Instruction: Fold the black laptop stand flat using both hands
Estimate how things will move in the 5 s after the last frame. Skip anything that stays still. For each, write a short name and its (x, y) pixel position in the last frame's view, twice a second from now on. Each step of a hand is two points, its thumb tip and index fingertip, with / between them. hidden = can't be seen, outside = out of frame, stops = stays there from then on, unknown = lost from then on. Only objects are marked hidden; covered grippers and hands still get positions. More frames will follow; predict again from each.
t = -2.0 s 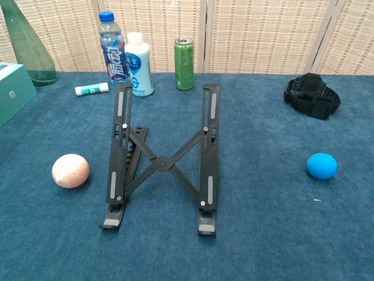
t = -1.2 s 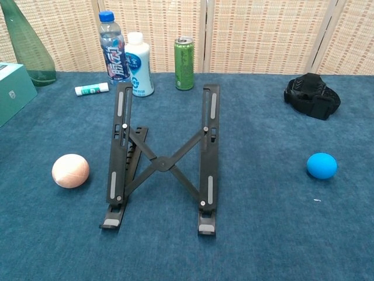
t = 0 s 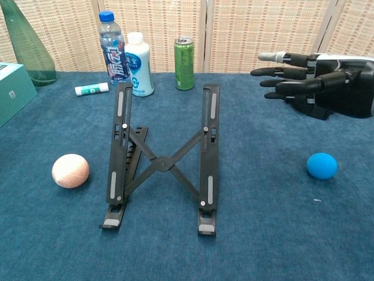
black folding laptop stand: (162, 157) (162, 157) (162, 157) (158, 158) (153, 164) (151, 168) (151, 168) (151, 168) (150, 171) stops
right robot hand: (276, 88)/(259, 57) (238, 88)/(228, 66) (229, 87)/(212, 68) (267, 93)/(212, 63) (337, 111)/(218, 64) (352, 125)/(219, 71) (297, 136)/(210, 79) (255, 153)/(183, 98) (251, 184)/(182, 129) (258, 181)/(186, 132) (294, 116)/(210, 73)

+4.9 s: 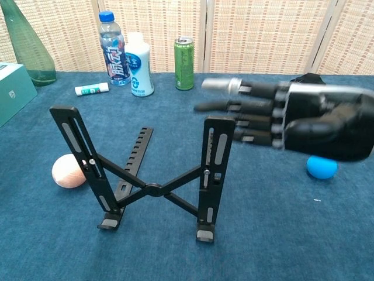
black folding laptop stand: (150, 173) (150, 173) (150, 173) (150, 173) (150, 174) (149, 174) (149, 174) (149, 174) (149, 174) (154, 170) (162, 178)
left robot hand: outside outside (59, 184)/(101, 119) (67, 208)/(112, 143) (68, 225)/(116, 157) (67, 217)/(113, 150) (47, 165)/(82, 99) (8, 128)/(29, 62) (0, 122)/(11, 56) (0, 118)/(8, 53) (11, 116)/(42, 56)
right robot hand: (286, 132)/(202, 84) (327, 55)/(244, 29) (351, 19)/(268, 0) (352, 28)/(271, 2) (354, 33)/(272, 5) (353, 44)/(275, 8) (339, 91)/(272, 28) (292, 139)/(226, 65) (239, 154)/(183, 75) (211, 122)/(183, 47) (234, 69)/(217, 4)

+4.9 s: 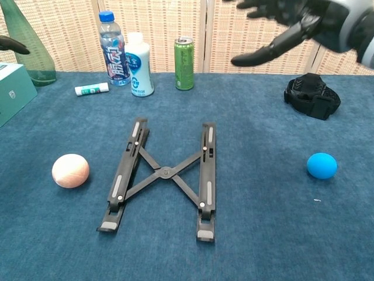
left robot hand: (0, 114)/(29, 52) (57, 126)/(92, 73) (106, 140)/(145, 94) (113, 154)/(151, 109) (114, 161)/(150, 115) (116, 164)/(153, 119) (121, 165)/(157, 121) (123, 166)/(159, 122) (123, 167)/(158, 123) (123, 167)/(159, 123) (126, 167)/(162, 122)
right robot hand: (231, 61)/(219, 0) (245, 101)/(207, 22) (256, 136)/(198, 47) (255, 150)/(197, 72) (248, 149)/(195, 76) (244, 148)/(192, 77) (237, 162)/(185, 96) (229, 175)/(176, 116) (221, 183)/(169, 127) (213, 182)/(162, 130) (205, 178)/(154, 125)

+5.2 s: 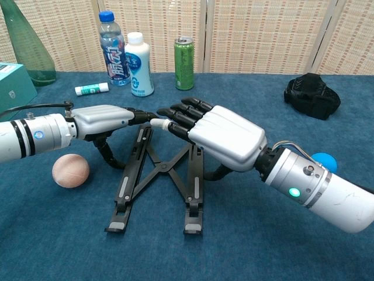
left robot hand: (128, 167)/(164, 121) (133, 167)/(170, 120) (129, 163)/(168, 114) (107, 138)/(139, 88) (90, 121)/(116, 70) (82, 116)/(108, 66) (77, 117)/(104, 66) (77, 116)/(102, 66) stops
right robot hand: (202, 176)/(150, 122) (193, 171)/(142, 115) (192, 167)/(141, 108) (198, 165)/(131, 106) (210, 174)/(127, 139) (209, 182)/(129, 163) (201, 187)/(126, 173) (194, 186)/(120, 174) (193, 186)/(119, 176) (190, 186)/(117, 176) (182, 185)/(116, 174)

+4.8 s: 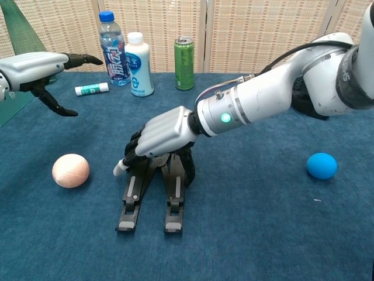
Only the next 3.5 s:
left robot hand: (78, 114)/(103, 63) (77, 115)/(102, 63) (77, 114)/(102, 62) (71, 109)/(95, 55) (39, 100)/(58, 43) (8, 97)/(24, 37) outside outside
right robot hand: (186, 186)/(115, 174) (176, 183)/(118, 175) (176, 173)/(111, 156) (193, 148)/(128, 118) (268, 109)/(217, 61) (355, 93)/(333, 34) outside outside

